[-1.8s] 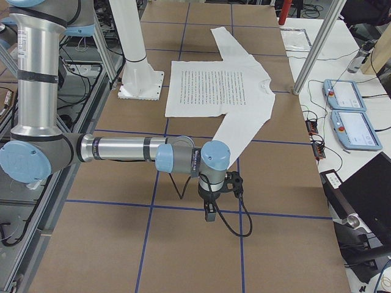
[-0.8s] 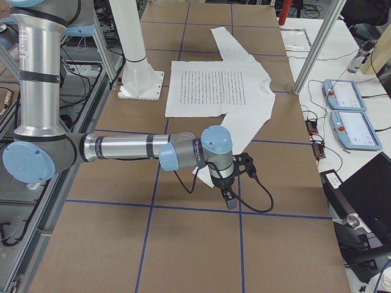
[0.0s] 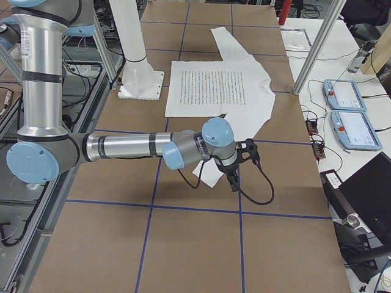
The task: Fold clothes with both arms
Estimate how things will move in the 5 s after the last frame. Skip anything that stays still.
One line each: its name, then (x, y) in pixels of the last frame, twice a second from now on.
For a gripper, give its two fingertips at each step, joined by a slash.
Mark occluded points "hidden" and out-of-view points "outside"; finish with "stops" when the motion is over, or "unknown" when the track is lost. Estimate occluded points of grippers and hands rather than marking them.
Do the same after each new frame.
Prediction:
robot's right gripper: (229, 167)/(236, 187) (224, 156)/(226, 175) (215, 168)/(217, 185) (209, 174)/(210, 189) (208, 177)/(209, 191) (208, 179)/(210, 190) (210, 179)/(211, 189) (211, 177)/(212, 184) (212, 177)/(213, 178) (221, 155)/(221, 155) (239, 114)/(239, 114)

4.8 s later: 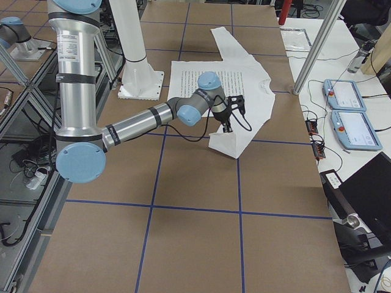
white printed long-sleeve shirt: (225, 94) (224, 90) (223, 87) stops
robot's left gripper: outside outside outside outside outside outside outside (226, 2)/(222, 8) (219, 16)/(214, 21) (216, 23)/(211, 28) (214, 27)/(209, 32)
robot's right gripper: (231, 131)/(231, 131) (245, 85)/(245, 85) (248, 58)/(248, 58) (237, 54)/(237, 54) (233, 52)/(232, 53) (234, 46)/(233, 53) (248, 51)/(248, 60) (253, 72)/(256, 83) (251, 85)/(256, 97) (250, 88)/(255, 100) (250, 89)/(255, 102)

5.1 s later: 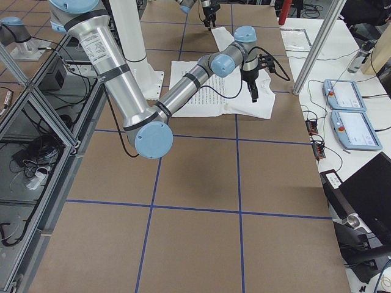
robot's left gripper: (214, 28)/(210, 32) (214, 29)/(211, 32) (213, 31)/(212, 31) (217, 29)/(217, 29) (232, 28)/(232, 28) (249, 30)/(249, 30) (252, 39)/(252, 39) (239, 59)/(239, 59) (223, 76)/(223, 76) (216, 84)/(215, 85) (223, 68)/(219, 72)

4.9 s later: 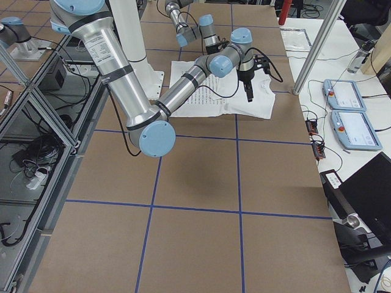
robot's left gripper: (222, 72)/(218, 76) (239, 45)/(233, 50) (245, 30)/(238, 36) stops
robot's right gripper: (246, 89)/(250, 101) (236, 81)/(237, 92) (229, 78)/(230, 86) (226, 81)/(226, 87) (224, 84)/(224, 90) (223, 86)/(224, 91) (223, 87)/(223, 92) (225, 89)/(225, 90) (227, 97)/(227, 97) (228, 102)/(228, 103) (230, 103)/(231, 104)

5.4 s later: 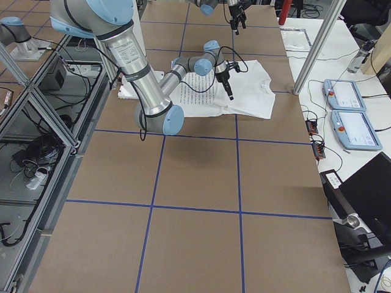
robot's left gripper: (244, 30)/(237, 36) (229, 31)/(224, 35) (199, 40)/(196, 43) (181, 54)/(179, 59) (179, 59)/(178, 65) (178, 60)/(177, 65) (175, 61)/(174, 66) (174, 62)/(173, 66) (174, 63)/(173, 66) (174, 64)/(174, 64) (174, 61)/(174, 61)
robot's right gripper: (229, 95)/(232, 100) (217, 85)/(218, 95) (196, 86)/(195, 97) (188, 89)/(187, 100) (188, 90)/(186, 101) (188, 90)/(186, 101) (188, 90)/(186, 101) (188, 90)/(186, 101) (188, 90)/(186, 101) (188, 91)/(186, 102) (185, 98)/(183, 110)

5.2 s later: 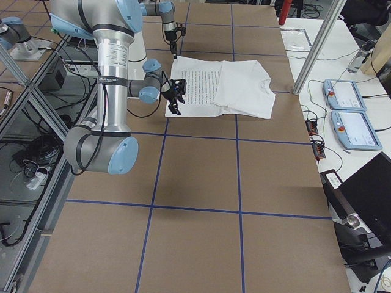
white printed long-sleeve shirt: (220, 89) (220, 88) (220, 88) (220, 88) (220, 88) (219, 88) (218, 87) (219, 87) (222, 87) (225, 88) (229, 90)
robot's left gripper: (176, 59)/(176, 59) (180, 56)/(180, 56) (181, 55)/(181, 55) (182, 55)/(182, 55) (182, 55)/(182, 55) (182, 54)/(182, 55) (181, 54)/(181, 54) (173, 40)/(173, 40) (183, 34)/(183, 34) (211, 32)/(211, 32) (227, 36)/(227, 36)
robot's right gripper: (182, 102)/(180, 115) (176, 106)/(174, 117) (174, 107)/(173, 115) (170, 108)/(170, 115) (169, 110)/(168, 117) (168, 113)/(168, 115) (167, 108)/(167, 109) (164, 88)/(163, 89) (183, 77)/(183, 77) (213, 79)/(213, 79) (234, 85)/(234, 86)

